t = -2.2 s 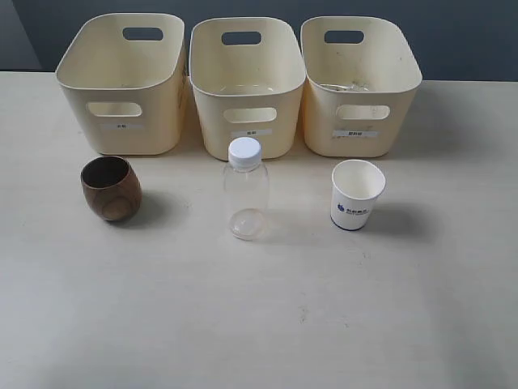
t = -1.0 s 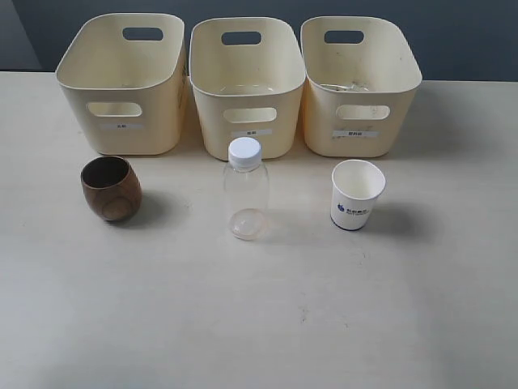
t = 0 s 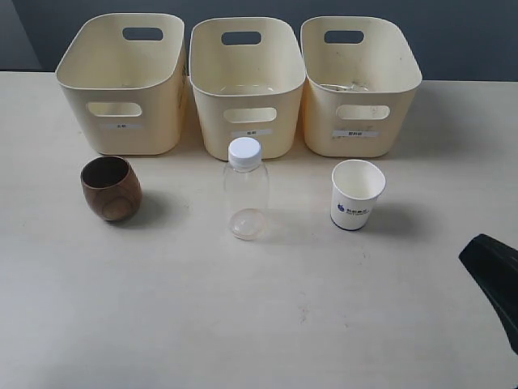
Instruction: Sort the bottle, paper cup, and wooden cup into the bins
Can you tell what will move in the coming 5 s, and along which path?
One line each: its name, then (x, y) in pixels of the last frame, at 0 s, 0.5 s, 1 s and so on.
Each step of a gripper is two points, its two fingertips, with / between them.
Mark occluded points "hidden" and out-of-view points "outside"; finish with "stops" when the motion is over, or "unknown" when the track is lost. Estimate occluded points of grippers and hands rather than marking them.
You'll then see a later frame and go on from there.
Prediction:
black robot gripper: (461, 255)/(479, 237) (457, 263)/(474, 244) (457, 263)/(474, 245) (474, 247)/(488, 231) (504, 198)/(513, 186) (472, 134)/(482, 116) (431, 139)/(437, 124) (390, 145)/(393, 133) (368, 171)/(370, 160) (372, 178)/(378, 159) (366, 180)/(373, 156)

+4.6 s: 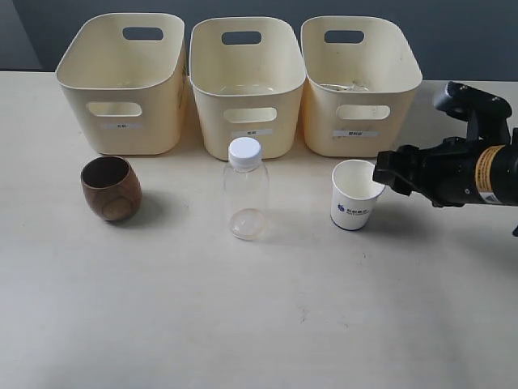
white paper cup: (357, 194) (357, 194) (353, 193) (312, 158) (302, 77) (282, 31) (259, 72) (254, 107) (254, 111) (253, 114) (253, 116)
black robot gripper: (374, 178)/(380, 156) (364, 180)/(371, 155) (363, 183)/(364, 157) (334, 151)/(343, 139) (327, 72)/(341, 62) (306, 24)/(314, 13) (278, 19)/(275, 5) (264, 39)/(257, 24) (253, 66)/(248, 52) (242, 93)/(239, 80) (270, 140)/(254, 118)

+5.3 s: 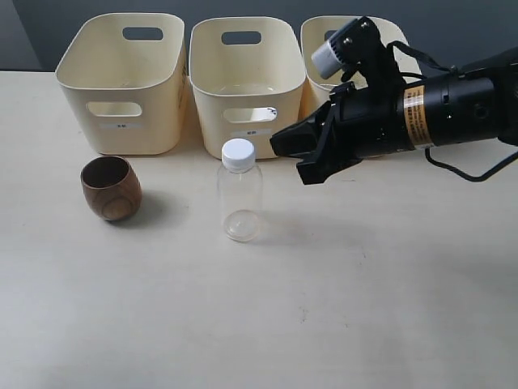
clear plastic bottle with white cap: (240, 191) (240, 191) (240, 191) (240, 191) (240, 191) (240, 191) (240, 191) (246, 179) (277, 132) (327, 74) (349, 41)
black robot gripper: (301, 176)/(273, 144) (271, 158)/(282, 125) (242, 151)/(280, 119) (233, 156)/(269, 129) (231, 160)/(261, 138) (217, 157)/(245, 136) (218, 162)/(245, 141) (224, 153)/(250, 131) (253, 113)/(271, 83) (291, 68)/(312, 34) outside

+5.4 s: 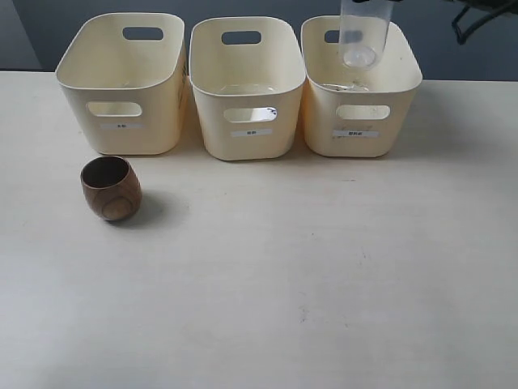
clear plastic bottle with white cap: (366, 15) (363, 55) (358, 78) (353, 88) (347, 99) hidden hidden (346, 101) stops
brown wooden cup: (111, 188) (111, 188) (111, 188) (111, 188) (111, 188) (111, 188) (111, 188) (111, 188) (111, 188) (108, 188) (98, 162)
black robot gripper: outside (321, 10)/(348, 15) (278, 30)/(304, 26) (208, 63)/(231, 46) (137, 97)/(157, 66) (117, 154)/(126, 118) (100, 159)/(111, 120) (102, 171)/(112, 136) (103, 174)/(110, 141) (109, 177)/(103, 154) (106, 152)/(96, 133)

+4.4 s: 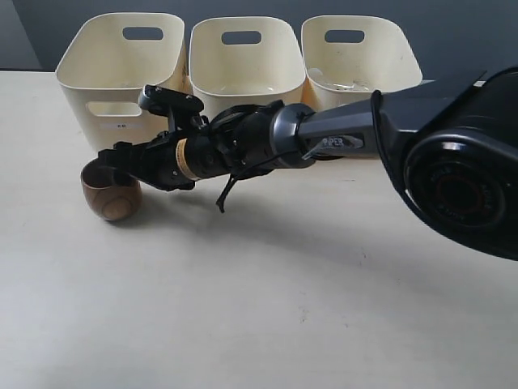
brown wooden cup: (111, 188) (96, 190) (108, 52) (114, 65) (120, 77) (123, 89) (117, 97) stops
black robot gripper: (110, 177)/(105, 152) (104, 179)/(93, 161) (113, 42)/(105, 22) (103, 42)/(110, 34) (94, 43)/(116, 46) (86, 43)/(120, 55) outside outside (419, 85)/(419, 49) (502, 280)/(479, 185) (495, 316)/(490, 237)

